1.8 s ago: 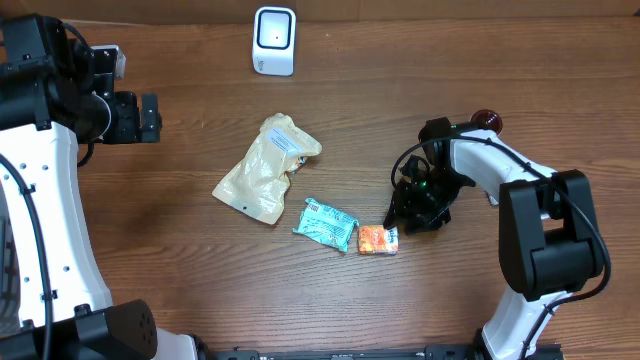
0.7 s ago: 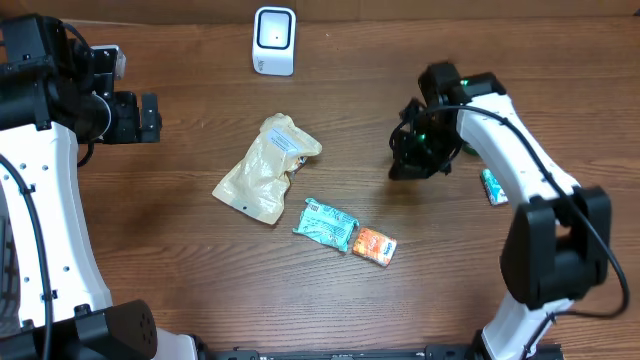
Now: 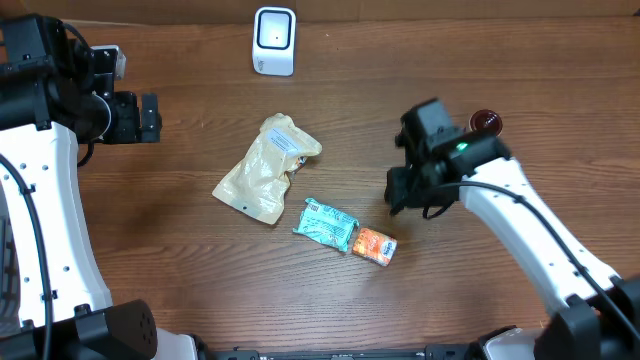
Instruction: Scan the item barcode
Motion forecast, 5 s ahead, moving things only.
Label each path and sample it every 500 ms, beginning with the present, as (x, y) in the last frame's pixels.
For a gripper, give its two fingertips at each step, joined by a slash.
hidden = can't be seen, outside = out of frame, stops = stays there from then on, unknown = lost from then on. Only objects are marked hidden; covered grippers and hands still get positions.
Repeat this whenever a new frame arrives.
orange tissue pack: (374, 246) (374, 246) (373, 246) (372, 247) (366, 158) (369, 170) (369, 170) (369, 170) (369, 170) (363, 170) (344, 111)
robot's right gripper: (388, 201)/(411, 199) (381, 234)/(399, 231) (385, 244)/(396, 242) (388, 249)/(388, 249) (381, 161)/(381, 161) (363, 173)/(387, 187) (371, 154)/(396, 162) (370, 176)/(386, 182) (373, 180)/(384, 186) (373, 182)/(373, 183) (351, 118)/(351, 118)

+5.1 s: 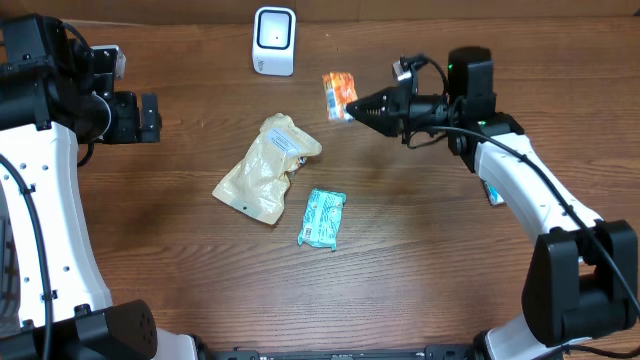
orange tissue pack: (340, 96) (335, 81) (330, 103) (325, 125) (297, 26) hidden hidden hidden hidden hidden hidden
robot's right gripper: (349, 110)/(349, 110) (348, 95)/(348, 95) (334, 127)/(334, 127) (337, 136)/(337, 137) (312, 29)/(312, 29) outside (286, 23)/(286, 23) (287, 23)/(287, 23) outside (383, 46)/(383, 46) (418, 147)/(418, 147)

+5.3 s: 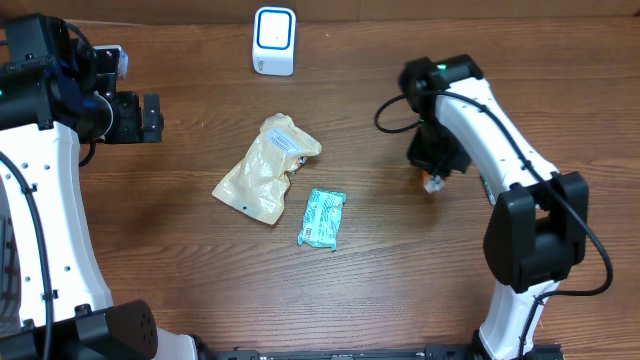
orange tissue pack: (433, 178) (464, 197) (467, 199) hidden hidden (468, 200) stops
teal wipes packet: (322, 219) (322, 219) (322, 219) (322, 219) (322, 219) (325, 213) (331, 212) (335, 212) (335, 208) (335, 202) (336, 200)
robot's right gripper: (443, 179)/(443, 179) (461, 182)/(489, 192) (406, 165)/(432, 172) (324, 197)/(341, 199) (320, 199)/(335, 201) (329, 199)/(335, 200) (342, 174)/(351, 174) (328, 218)/(335, 213) (329, 211)/(333, 209) (323, 198)/(335, 198) (323, 183)/(329, 182)

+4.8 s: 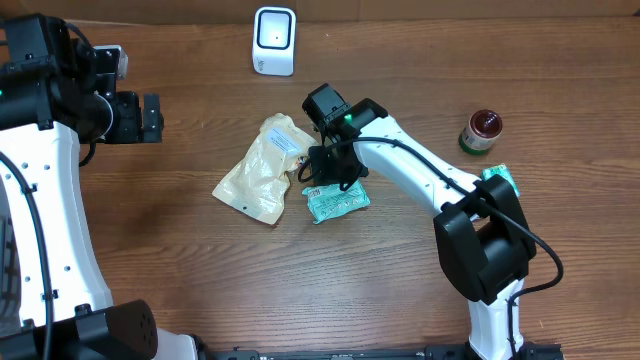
teal wipes packet: (336, 200) (336, 200) (336, 200) (336, 202) (333, 201) (329, 200) (330, 183) (332, 163) (334, 142) (321, 99) (303, 53)
robot's right gripper: (321, 181)/(331, 180) (324, 190)/(331, 189) (317, 190)/(332, 188) (318, 173)/(342, 170) (367, 162)/(392, 164) (339, 197)/(353, 199) (340, 198)/(341, 198) (339, 173)/(339, 173) (353, 143)/(353, 143) (356, 130)/(356, 130) (323, 47)/(323, 47)

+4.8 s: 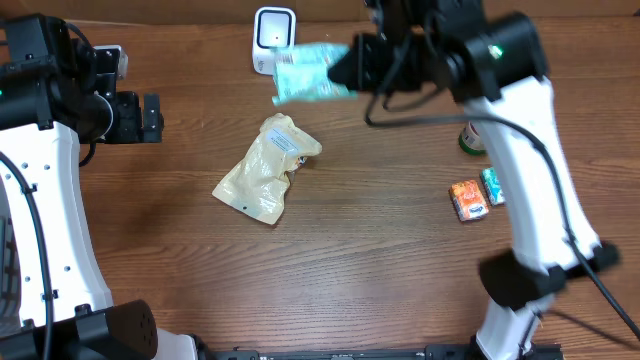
teal wipes packet: (314, 73) (287, 23) hidden hidden (285, 10) (304, 19) (354, 38) (418, 82) (441, 160) (456, 177) (459, 173)
robot's right gripper: (335, 75)/(335, 75) (311, 13)/(311, 13) outside (292, 3)/(292, 3) (293, 1)/(293, 1) (295, 4)/(295, 3) (349, 22)/(350, 21) (436, 87)/(436, 87) (461, 162)/(461, 162) (467, 174)/(469, 174) (483, 172)/(524, 181)

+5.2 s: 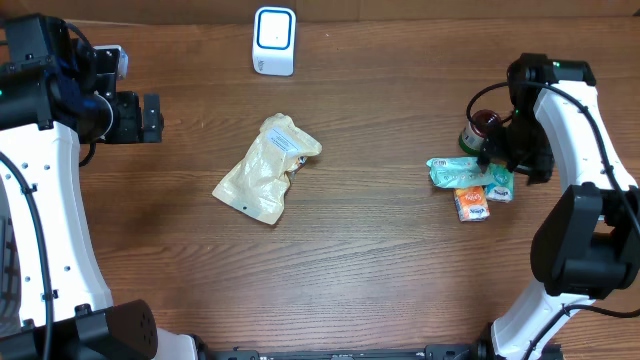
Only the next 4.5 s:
robot's right gripper: (486, 172)/(524, 183) (359, 136)/(386, 140) (276, 147)/(294, 142) (273, 162)/(302, 148) (267, 157)/(292, 141) (277, 175)/(287, 170) (281, 178)/(311, 160) (294, 152)/(327, 145) (294, 148)/(324, 152) (281, 163)/(295, 165)

